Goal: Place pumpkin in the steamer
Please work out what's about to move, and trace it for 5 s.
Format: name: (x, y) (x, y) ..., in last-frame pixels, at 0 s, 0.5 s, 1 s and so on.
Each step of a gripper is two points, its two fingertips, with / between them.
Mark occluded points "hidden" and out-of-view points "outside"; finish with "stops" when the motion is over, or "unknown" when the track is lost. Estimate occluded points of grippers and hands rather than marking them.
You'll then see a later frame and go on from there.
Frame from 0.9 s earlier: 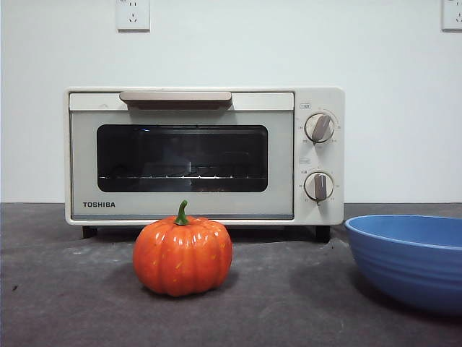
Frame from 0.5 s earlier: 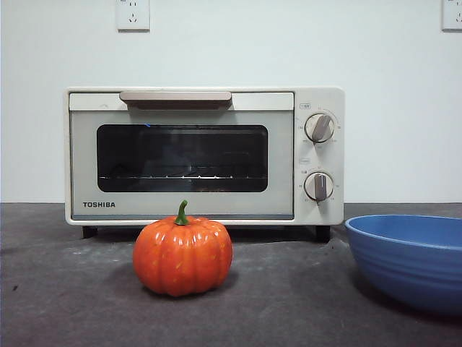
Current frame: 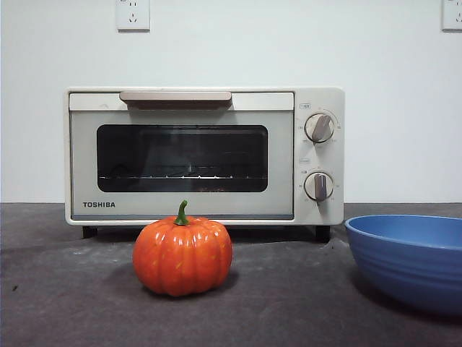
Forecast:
orange pumpkin: (183, 254) (183, 254) (183, 254) (183, 254) (183, 254) (183, 254) (183, 254) (184, 251) (194, 229) (289, 109) (398, 172)
black robot gripper: outside outside outside (386, 0)/(422, 9) (284, 20)/(331, 47) (163, 134)/(226, 154) (140, 218)/(208, 218) (136, 253)/(206, 237) (147, 235)/(216, 217) (244, 111)/(316, 104) (349, 175)/(417, 163)

